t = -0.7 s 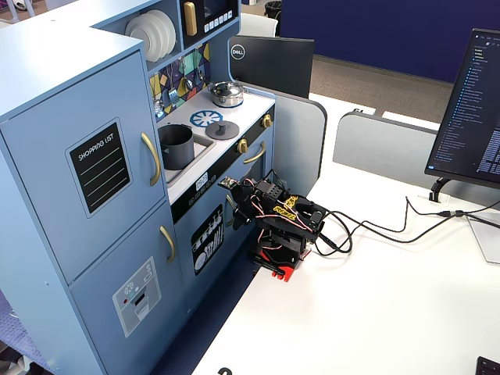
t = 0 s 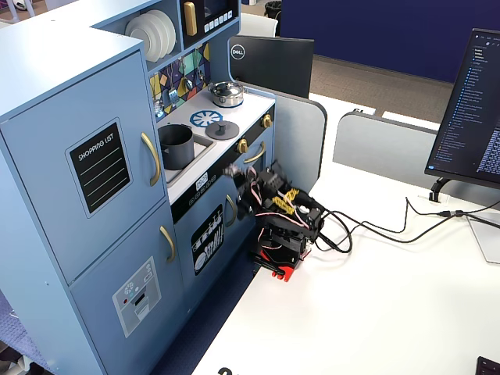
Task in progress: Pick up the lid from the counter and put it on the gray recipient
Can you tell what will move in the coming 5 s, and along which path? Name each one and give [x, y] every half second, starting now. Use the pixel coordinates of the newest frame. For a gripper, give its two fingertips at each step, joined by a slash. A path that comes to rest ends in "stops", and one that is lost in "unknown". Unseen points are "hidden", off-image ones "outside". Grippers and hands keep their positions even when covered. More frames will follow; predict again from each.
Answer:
gray round lid: [222, 130] [222, 130] [222, 130] [222, 130] [222, 130] [222, 130] [216, 121] [201, 111] [181, 119] [176, 128] [174, 132]
black robot gripper: [237, 219]/[240, 216] [228, 177]/[237, 174] [219, 136]/[235, 132] [214, 125]/[233, 119] [210, 130]/[229, 123] [214, 130]/[224, 125] [211, 120]/[217, 117] [197, 109]/[203, 106] [176, 117]/[181, 114] [170, 127]/[174, 123] [167, 131]/[173, 126]

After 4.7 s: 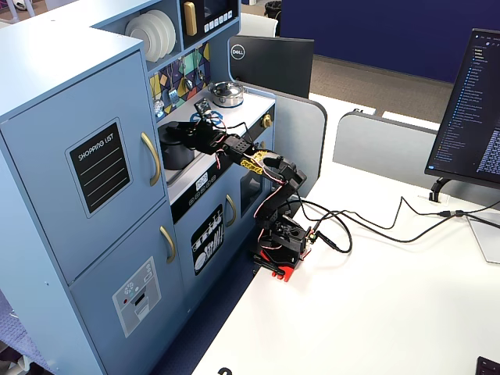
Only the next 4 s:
black robot gripper: [167, 130]/[172, 127] [167, 132]/[174, 126] [167, 133]/[176, 126] [180, 150]/[188, 144] [201, 179]/[207, 173] [221, 207]/[225, 203] [234, 229]/[237, 225] stops

